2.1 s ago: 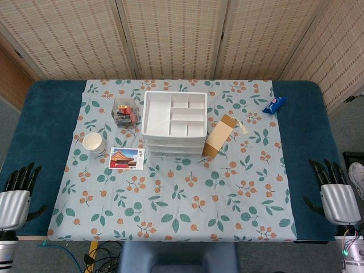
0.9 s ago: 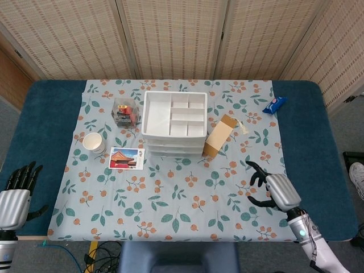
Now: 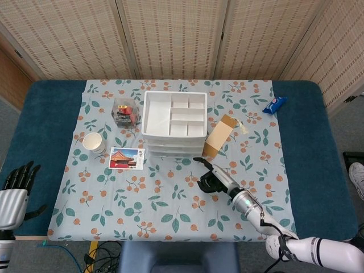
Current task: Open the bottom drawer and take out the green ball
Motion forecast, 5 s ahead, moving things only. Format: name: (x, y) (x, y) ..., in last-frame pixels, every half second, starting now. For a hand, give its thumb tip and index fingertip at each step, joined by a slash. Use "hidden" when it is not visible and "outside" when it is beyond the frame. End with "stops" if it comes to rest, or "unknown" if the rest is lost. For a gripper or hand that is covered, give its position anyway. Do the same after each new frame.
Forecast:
green ball: hidden hidden hidden hidden hidden hidden (179, 147) (179, 149) (179, 149) (179, 150) (177, 155)
clear plastic drawer: (175, 138) (175, 138) (175, 138) (175, 138) (175, 138) (174, 140) (174, 144) (174, 144) (174, 144) (174, 145) (174, 148)
right robot hand: (198, 181)/(193, 159) (184, 177)/(180, 155) (173, 172)/(169, 151) (171, 171)/(168, 150) (168, 170)/(166, 150) (169, 172)/(164, 155) (172, 180)/(166, 162) (180, 183)/(175, 159) (189, 179)/(183, 155) (191, 176)/(184, 157) (190, 179)/(181, 162)

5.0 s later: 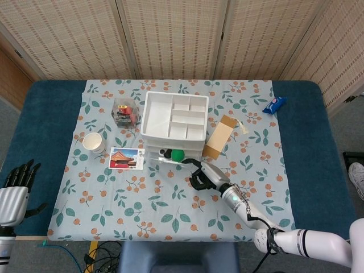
green ball: (177, 155) (177, 164) (176, 172) (176, 171) (176, 171) (176, 171) (176, 171) (176, 171) (177, 172) (178, 173) (179, 168)
clear plastic drawer: (174, 148) (173, 157) (172, 165) stops
right robot hand: (190, 179)/(181, 162) (191, 187)/(181, 172) (192, 196)/(181, 180) (190, 193)/(177, 170) (185, 186)/(167, 162) (182, 179)/(160, 158) (185, 176)/(164, 158) (186, 176)/(166, 159) (185, 176)/(167, 161) (184, 177)/(168, 163) (185, 174)/(170, 158)

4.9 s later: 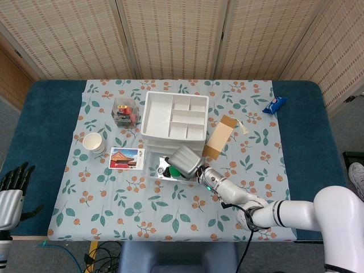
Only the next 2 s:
green ball: (176, 170) (193, 162) (221, 163) (224, 171) (217, 175)
left robot hand: (43, 206)/(35, 166) (46, 203)/(38, 163) (49, 201)/(43, 161) (49, 202)/(43, 162) (47, 204)/(40, 164)
right robot hand: (182, 175)/(166, 160) (198, 168)/(186, 151) (225, 170)/(218, 152) (228, 178)/(222, 161) (221, 181)/(214, 166)

